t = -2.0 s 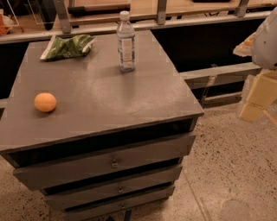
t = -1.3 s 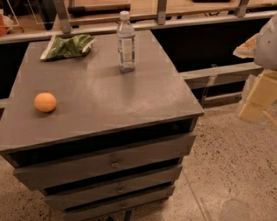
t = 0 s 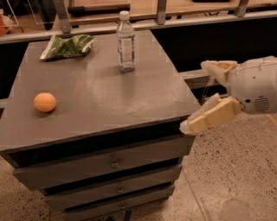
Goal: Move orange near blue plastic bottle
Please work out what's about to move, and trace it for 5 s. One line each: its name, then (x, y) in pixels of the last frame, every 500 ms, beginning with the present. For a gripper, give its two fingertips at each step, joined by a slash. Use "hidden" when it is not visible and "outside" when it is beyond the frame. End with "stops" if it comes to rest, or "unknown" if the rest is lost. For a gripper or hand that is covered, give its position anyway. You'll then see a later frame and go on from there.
robot gripper with yellow fingers: (182, 128)/(202, 64) (160, 125)/(184, 60) (138, 125)/(165, 62) (114, 128)/(146, 67) (96, 133)/(130, 73) (80, 138)/(115, 79) (64, 143)/(101, 86) (54, 142)/(93, 85) (41, 139)/(82, 84) (36, 131)/(78, 80) (31, 125)/(72, 77)

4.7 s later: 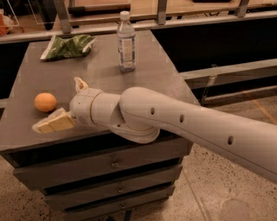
orange: (45, 102) (45, 102) (45, 102) (45, 102) (44, 102) (41, 104) (39, 105) stops
robot gripper with yellow fingers: (34, 128)/(76, 79) (29, 123)/(70, 76) (27, 119)/(64, 77) (27, 113)/(55, 81) (30, 105)/(43, 89) (27, 107)/(39, 91) (24, 117)/(46, 85) (21, 127)/(55, 78) (22, 120)/(47, 85) (23, 113)/(38, 92) (25, 110)/(35, 95)

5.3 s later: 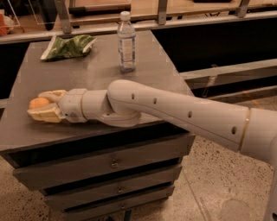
orange: (40, 107) (40, 107) (40, 107) (40, 107) (40, 107) (40, 107) (40, 107) (40, 107) (40, 103) (41, 97) (41, 92)
robot gripper with yellow fingers: (28, 112)/(39, 95) (29, 112)/(39, 95) (29, 112)/(39, 95) (29, 112)/(39, 95) (29, 112)/(39, 95) (29, 112)/(39, 95) (29, 112)/(39, 95) (29, 112)/(39, 95) (28, 109)/(39, 91) (27, 104)/(39, 84) (26, 100)/(39, 78)

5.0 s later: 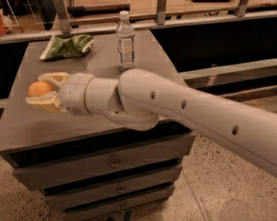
orange: (41, 92) (58, 111) (72, 112) (85, 104) (96, 96) (107, 88) (123, 79) (133, 81) (136, 81) stops
robot gripper with yellow fingers: (26, 100)/(39, 78) (42, 118)/(57, 97) (56, 118)/(74, 97) (68, 110)/(89, 90) (80, 101)/(101, 82) (92, 92)/(113, 75) (109, 81)/(129, 66) (119, 82)/(139, 69) (123, 82)/(143, 70) (124, 81)/(143, 70) (126, 81)/(143, 70)

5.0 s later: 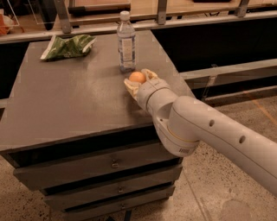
orange: (138, 80) (138, 76) (138, 72) (136, 71) (135, 70) (134, 70) (133, 71) (136, 71) (143, 71) (145, 71) (142, 72)
robot gripper with yellow fingers: (126, 81)/(143, 70) (126, 77)/(144, 67) (127, 73)/(144, 63) (126, 72)/(142, 62) (124, 71)/(140, 61) (123, 70)/(139, 61) (122, 72)/(138, 61) (113, 80)/(152, 56) (110, 79)/(159, 52) (115, 78)/(168, 50) (122, 78)/(180, 50)

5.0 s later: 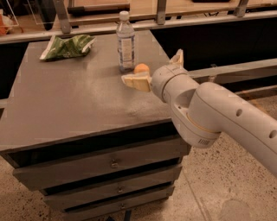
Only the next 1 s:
robot gripper with yellow fingers: (122, 78)/(180, 50) (135, 81)/(199, 53) (148, 82)/(216, 54)

